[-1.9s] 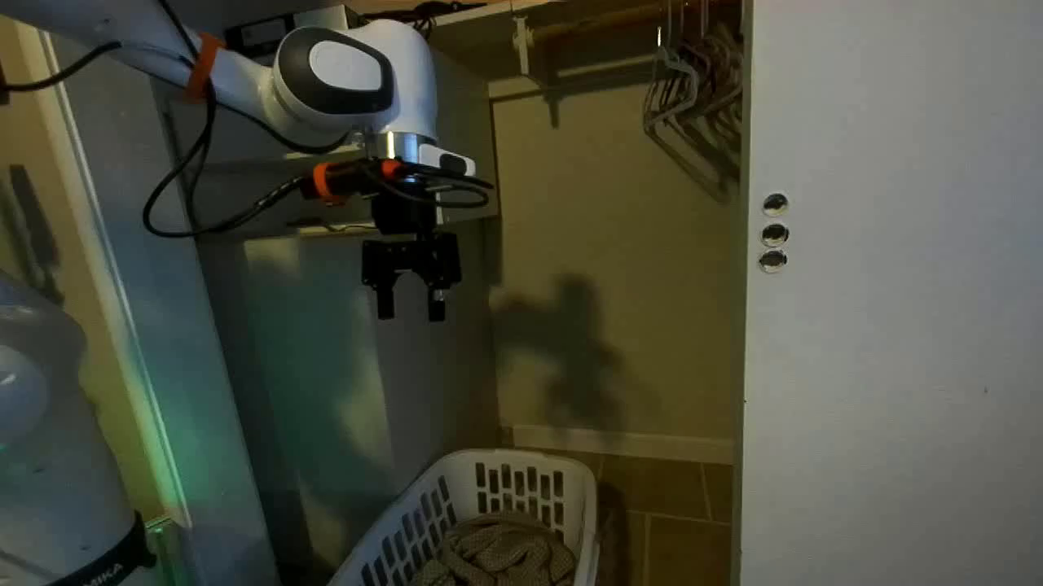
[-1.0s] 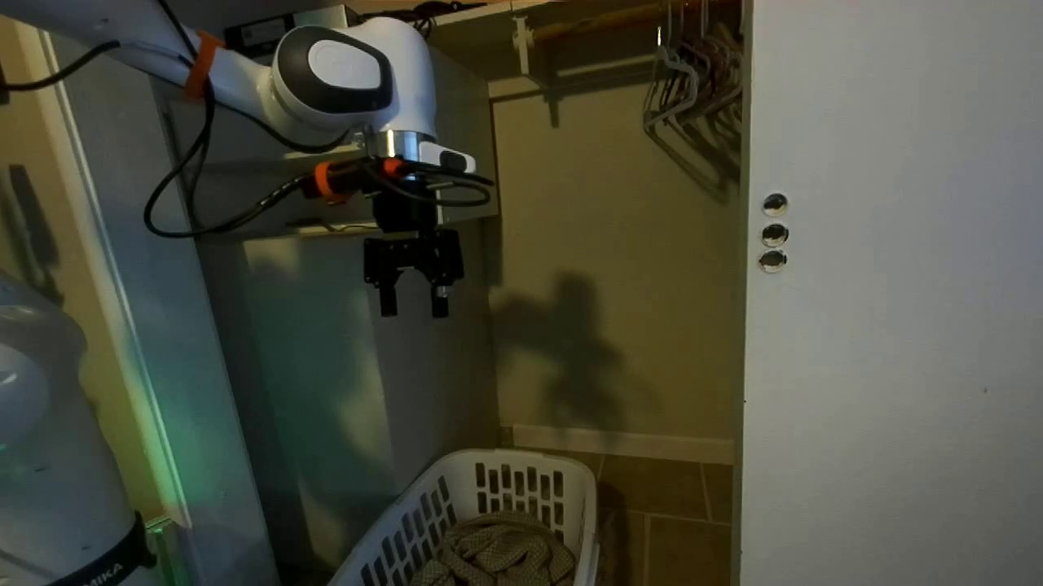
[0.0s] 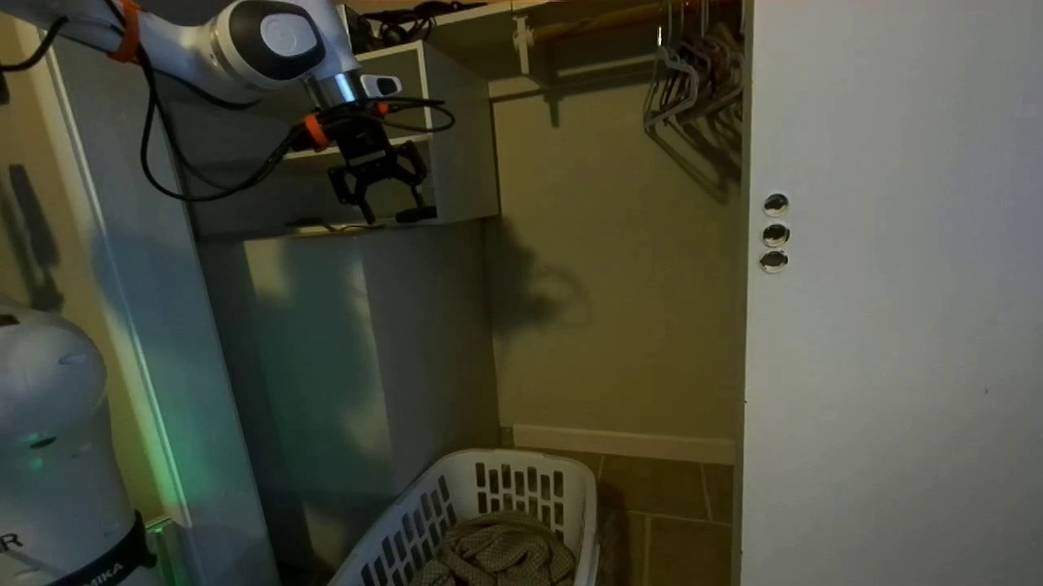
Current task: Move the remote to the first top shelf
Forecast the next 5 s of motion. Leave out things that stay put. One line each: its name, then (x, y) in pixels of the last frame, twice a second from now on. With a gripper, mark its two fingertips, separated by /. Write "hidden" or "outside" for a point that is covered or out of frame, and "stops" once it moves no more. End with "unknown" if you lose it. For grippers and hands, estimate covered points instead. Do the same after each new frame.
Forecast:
black two-finger gripper: (372, 223)/(424, 212) (366, 211)/(417, 200) (361, 200)/(410, 191) (355, 202)/(402, 196) (360, 205)/(404, 201) (379, 208)/(419, 207) (395, 215)/(428, 212) (397, 216)/(432, 212) (398, 214)/(430, 209) (402, 209)/(424, 204) (405, 205)/(419, 200)

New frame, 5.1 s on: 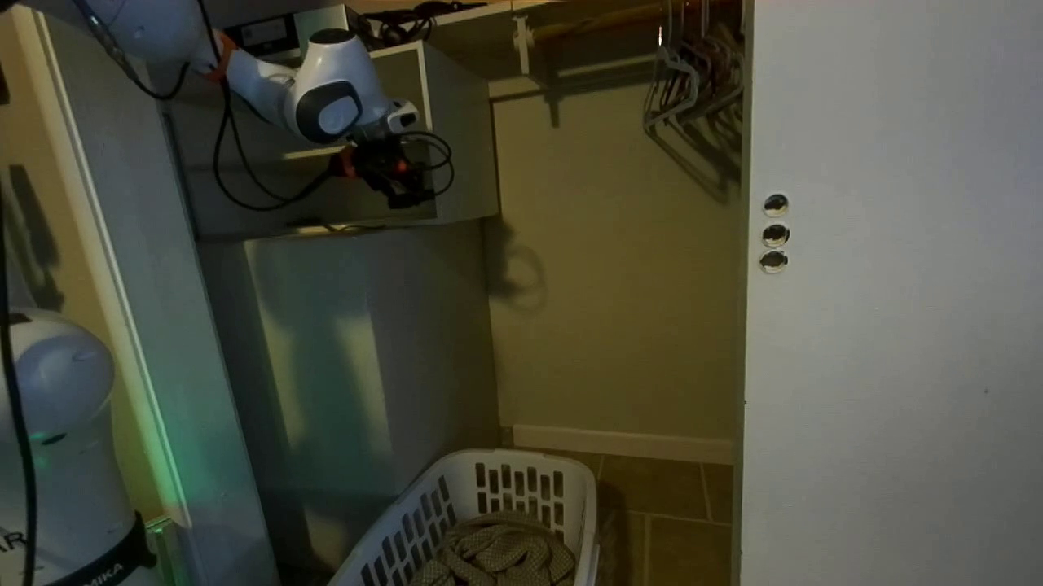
small black remote: (414, 197) (409, 201) (397, 194) (378, 174) (375, 146) (373, 121) (381, 119) (389, 119) (397, 119) (405, 119) (407, 123)
black two-finger gripper: (406, 203)/(417, 199) (394, 206)/(406, 201) (379, 201)/(392, 194) (361, 182)/(374, 174) (357, 158)/(370, 146) (354, 132)/(367, 122) (360, 128)/(374, 120) (371, 126)/(384, 120) (384, 124)/(396, 119) (397, 122)/(408, 117) (401, 126)/(413, 121)

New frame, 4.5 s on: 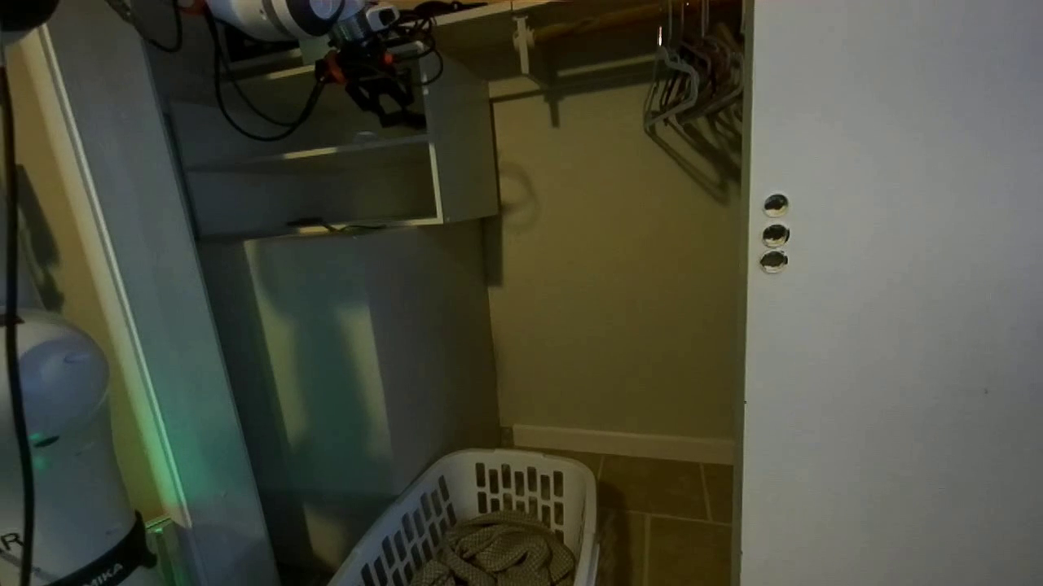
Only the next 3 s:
black two-finger gripper: (398, 122)/(409, 117) (401, 126)/(413, 122) (405, 131)/(418, 126) (401, 132)/(421, 127) (384, 129)/(423, 124) (378, 118)/(418, 112) (357, 116)/(398, 109)

